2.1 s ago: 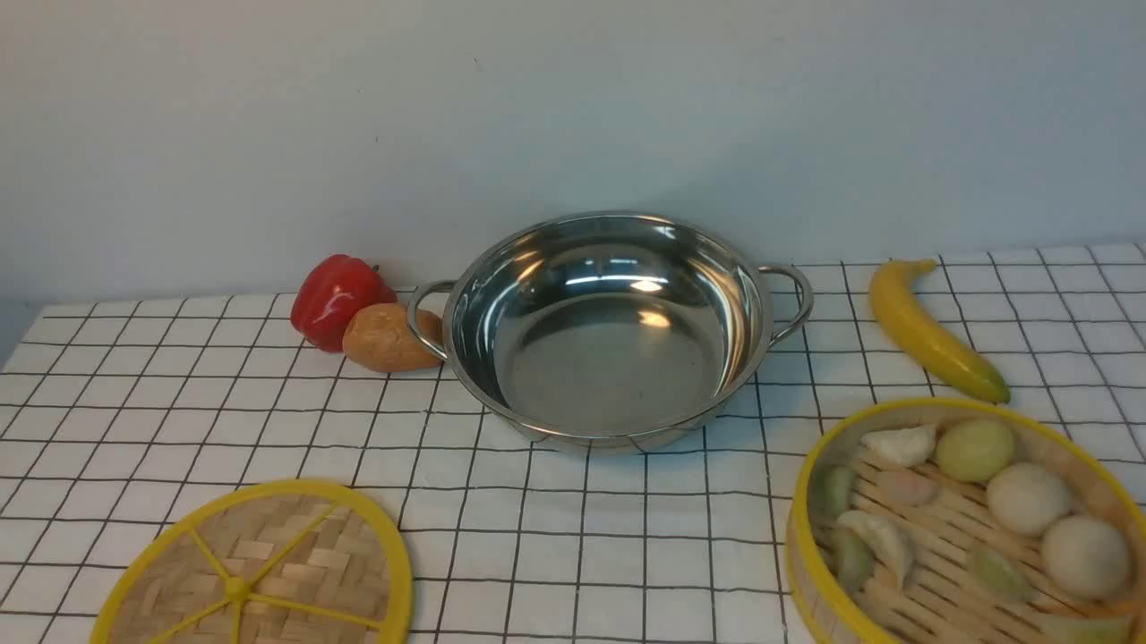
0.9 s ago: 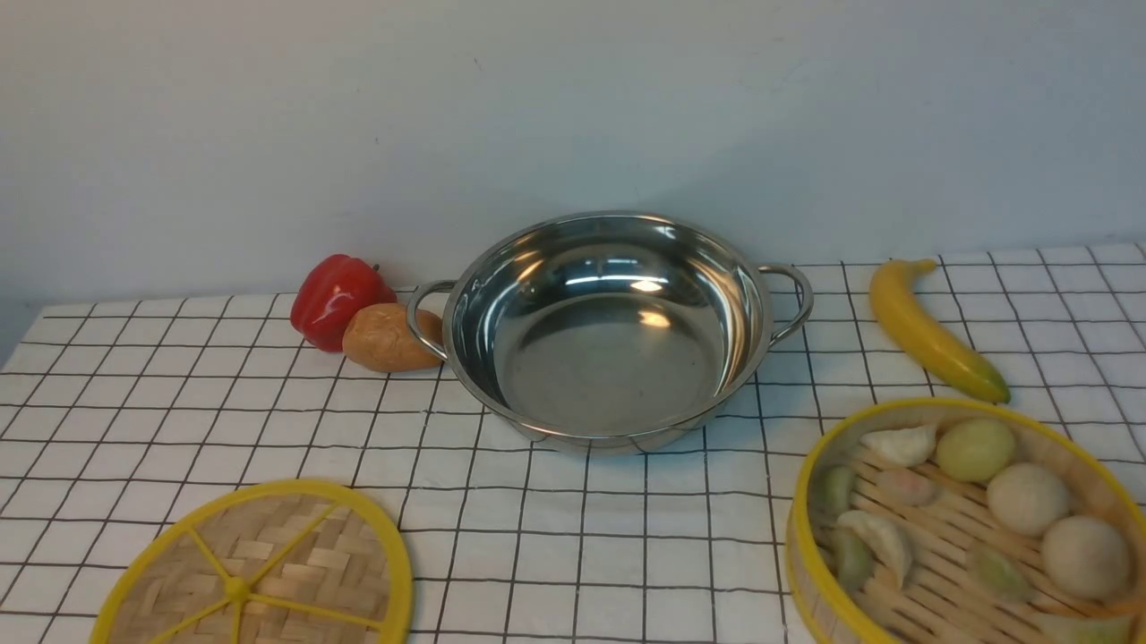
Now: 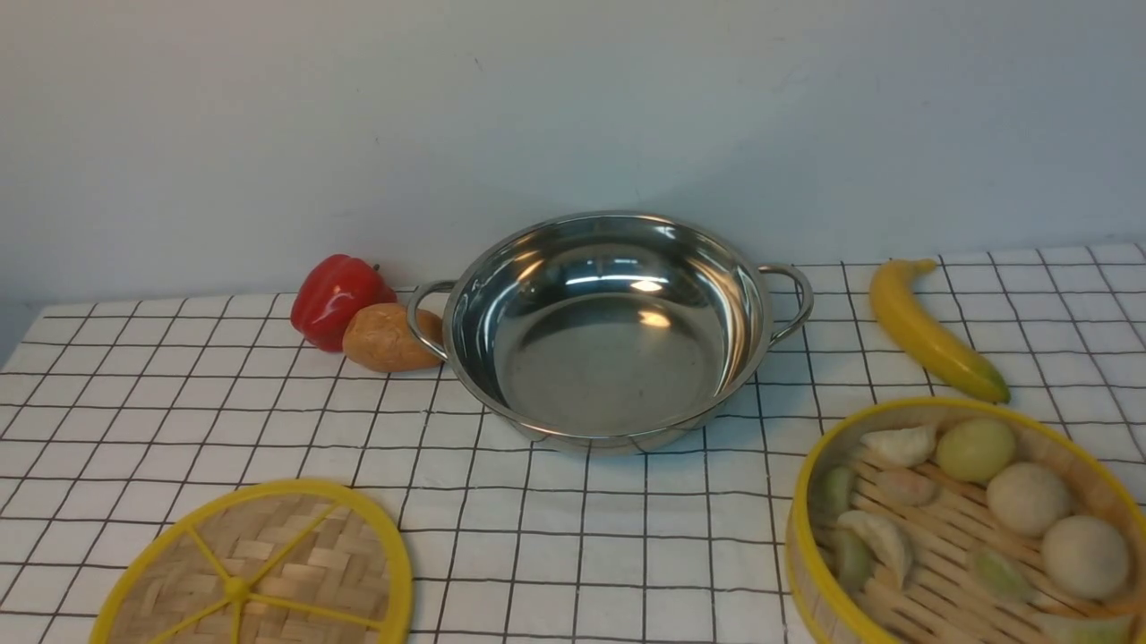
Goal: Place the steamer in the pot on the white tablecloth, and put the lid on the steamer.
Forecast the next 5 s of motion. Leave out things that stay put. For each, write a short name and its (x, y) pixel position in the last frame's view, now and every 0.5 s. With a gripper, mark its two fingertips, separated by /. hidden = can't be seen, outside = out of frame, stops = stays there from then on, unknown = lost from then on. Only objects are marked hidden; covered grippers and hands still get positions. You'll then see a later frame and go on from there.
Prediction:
bamboo steamer with dumplings: (976, 540) (976, 540) (976, 540) (976, 540) (976, 540) (967, 538) (984, 500) (908, 340) (732, 231) (641, 253) (616, 275)
robot's right gripper: outside outside outside/(966, 636) outside outside outside outside (879, 443)/(885, 429) (703, 324)/(707, 311) (641, 350)/(641, 339) (637, 369)/(636, 358)

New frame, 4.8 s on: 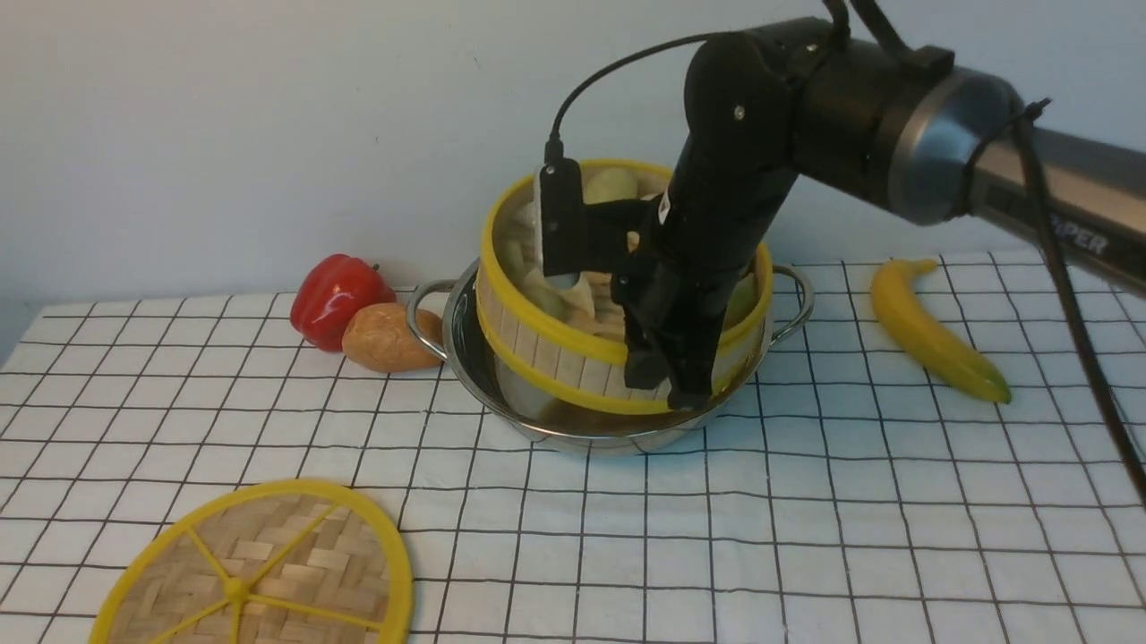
bamboo steamer with dumplings: (625, 286) (603, 259) (612, 311) (618, 322) (613, 328) stops
robot's right gripper: (639, 377)/(639, 366) (627, 360)/(625, 348) (631, 401)/(630, 390) (640, 414)/(639, 404) (642, 412)/(640, 398) (647, 404)/(641, 366) (647, 407)/(641, 368) (645, 408)/(640, 368) (644, 409)/(641, 350) (630, 383)/(631, 321) (625, 392)/(626, 331)

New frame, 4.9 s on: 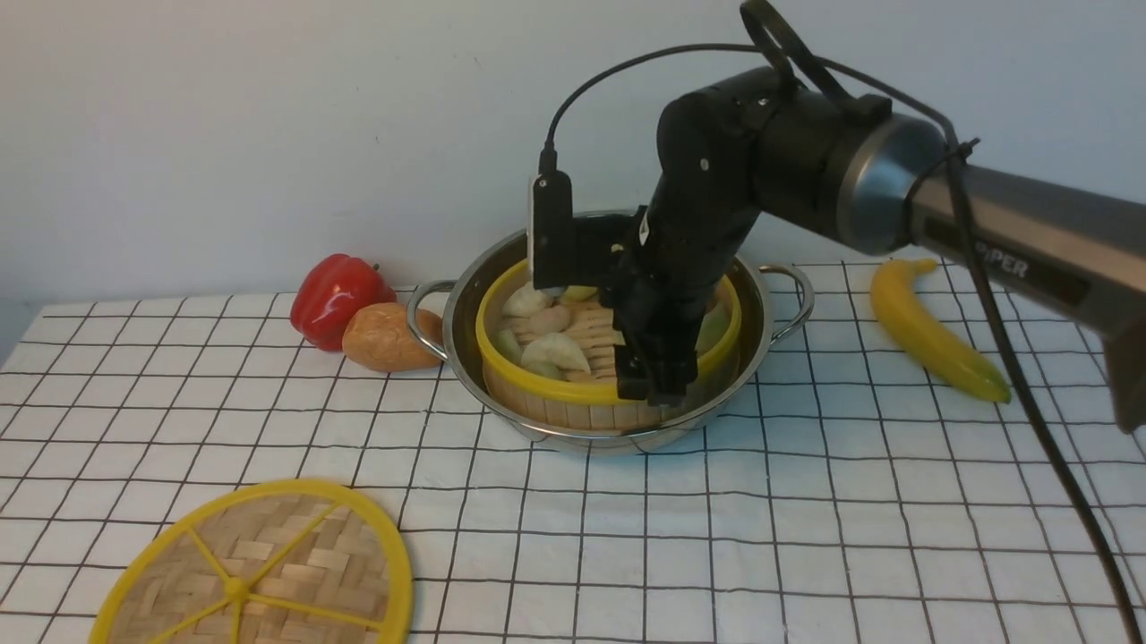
robot's right gripper: (628, 392)/(629, 331) (622, 403)/(623, 343) (622, 411)/(623, 352) (631, 381)/(632, 319) (714, 237)/(721, 214) outside outside outside outside outside outside

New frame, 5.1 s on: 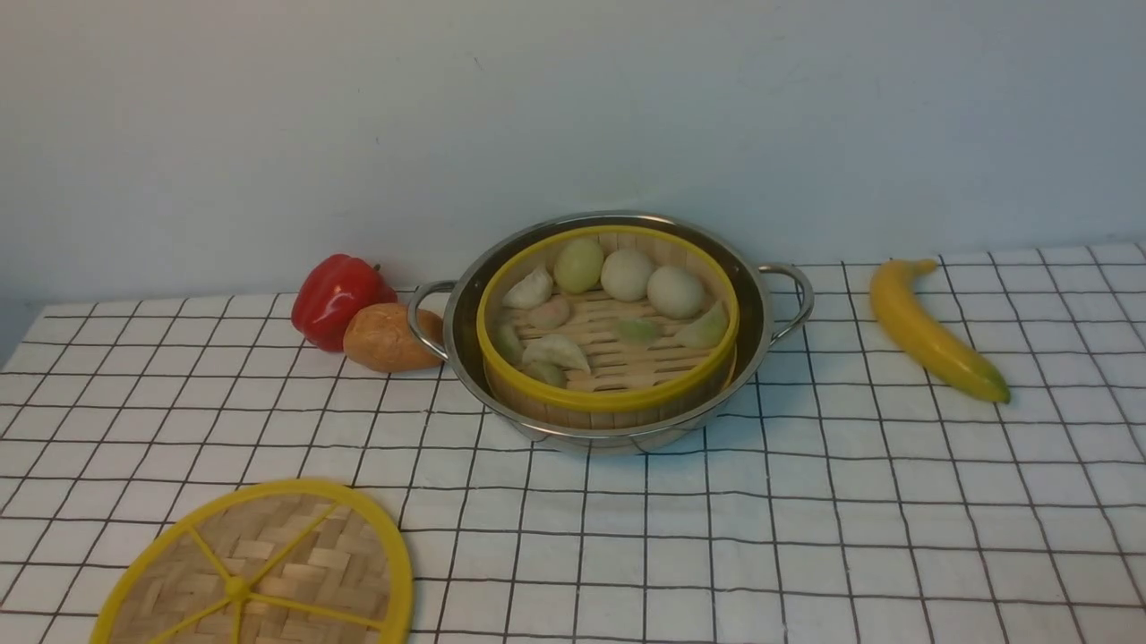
yellow-rimmed woven lid: (249, 592) (249, 592) (249, 592) (249, 592) (249, 592) (249, 592) (249, 592) (249, 592) (250, 594) (251, 599) (255, 430)
robot's left gripper: outside outside outside outside/(37, 595) (8, 593)/(52, 581) (73, 597)/(116, 608) (208, 561)/(252, 566) (217, 574)/(255, 578) (217, 570)/(253, 575) (231, 594)/(249, 596) (215, 422)/(230, 424)

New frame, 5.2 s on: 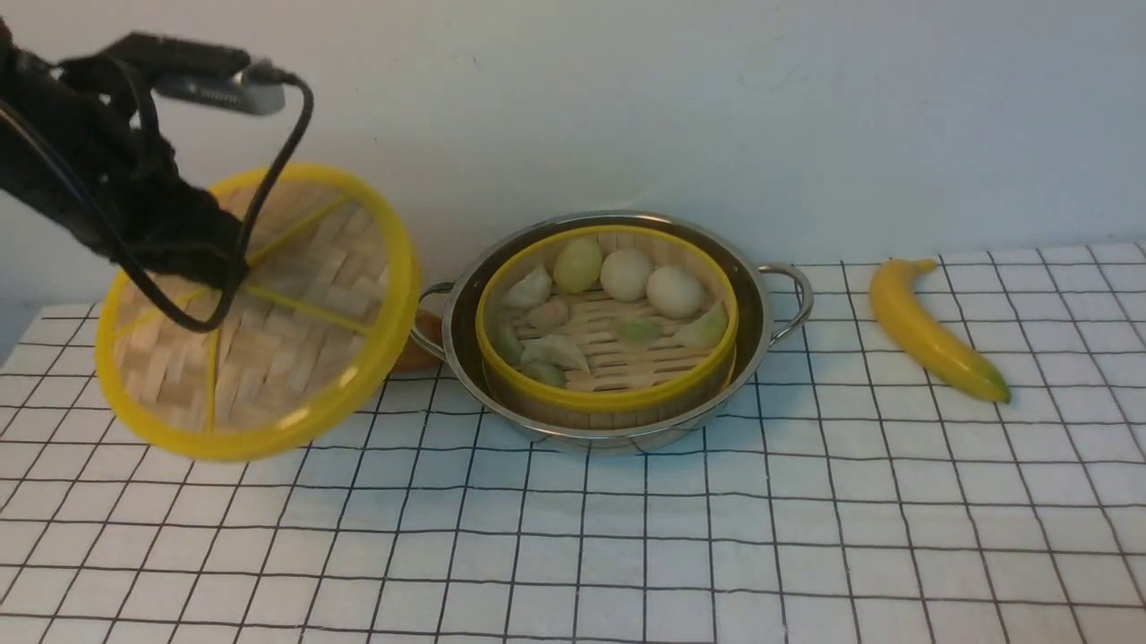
yellow-rimmed woven lid: (258, 311) (521, 261) (584, 284) (599, 297) (604, 309) (610, 313) (624, 306) (629, 276) (633, 279) (642, 280) (632, 293)
robot's left gripper: (222, 271)/(236, 276) (493, 217)/(499, 230) (585, 241)/(586, 256) (591, 243)/(592, 257) (602, 264)/(602, 277) (612, 266)/(611, 280) (623, 262)/(621, 277) (638, 236)/(635, 251) (639, 222)/(637, 238) (639, 226)/(637, 242) (637, 245)/(635, 260)

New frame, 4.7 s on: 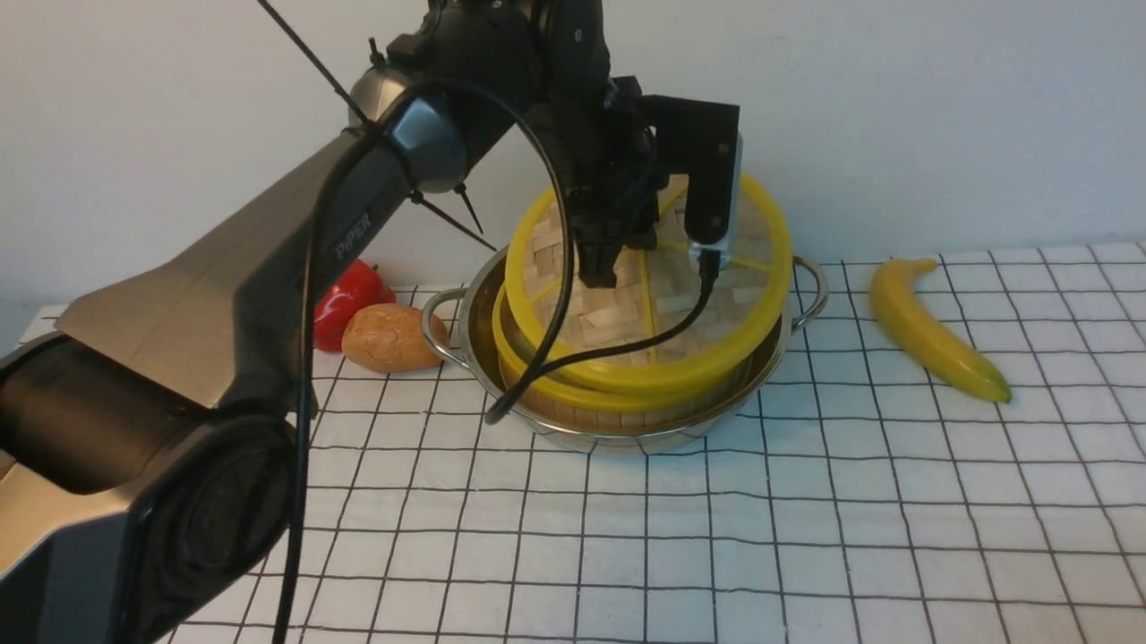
yellow-rimmed woven lid: (648, 279) (621, 302) (625, 310) (624, 310) (622, 311) (621, 312) (617, 313) (609, 312) stops
robot's left gripper: (645, 223)/(643, 239) (620, 242)/(618, 256) (629, 254)/(628, 269) (635, 254)/(634, 268) (622, 252)/(623, 266) (616, 258)/(617, 272) (613, 259)/(615, 272) (597, 261)/(600, 274) (579, 256)/(586, 286) (572, 218)/(584, 270) (559, 186)/(572, 240)

